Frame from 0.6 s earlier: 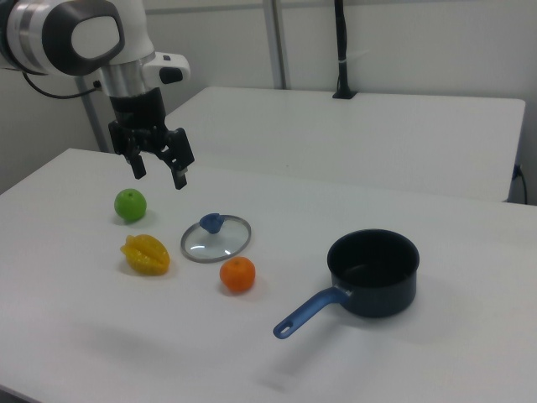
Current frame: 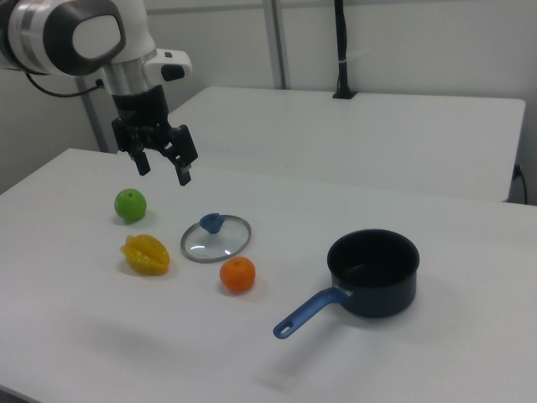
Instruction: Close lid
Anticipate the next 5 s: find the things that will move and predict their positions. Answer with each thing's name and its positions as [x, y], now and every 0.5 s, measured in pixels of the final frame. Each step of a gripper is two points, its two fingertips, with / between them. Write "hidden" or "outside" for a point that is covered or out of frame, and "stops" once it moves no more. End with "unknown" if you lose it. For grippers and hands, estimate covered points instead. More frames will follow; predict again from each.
glass lid with blue knob: [216, 238] [216, 238] [216, 238] [216, 238] [215, 237] [215, 236] [228, 235] [280, 237] [332, 238] [357, 242] [363, 247]
black robot gripper: [144, 173]/[185, 184] [167, 182]/[201, 195] [184, 194]/[212, 207] [192, 210]/[215, 222] [197, 219]/[216, 230] [200, 220]/[216, 229] [216, 220]/[231, 228] [269, 218]/[284, 228] [322, 217]/[338, 227] [347, 220]/[364, 230] [354, 227]/[371, 237]

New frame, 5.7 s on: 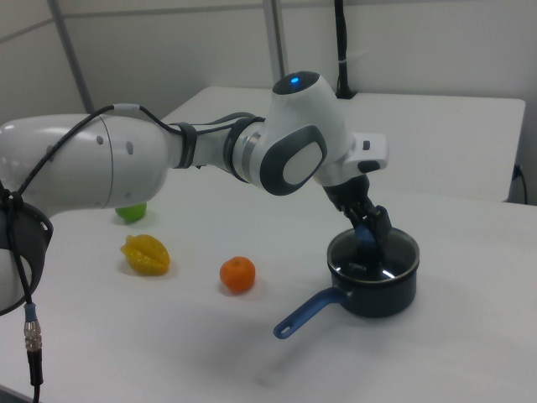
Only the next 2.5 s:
black robot gripper: [364, 236]/[383, 246] [363, 237]/[382, 247] [361, 238]/[381, 248] [347, 218]/[377, 237] [272, 197]/[305, 213] [181, 175]/[214, 186]

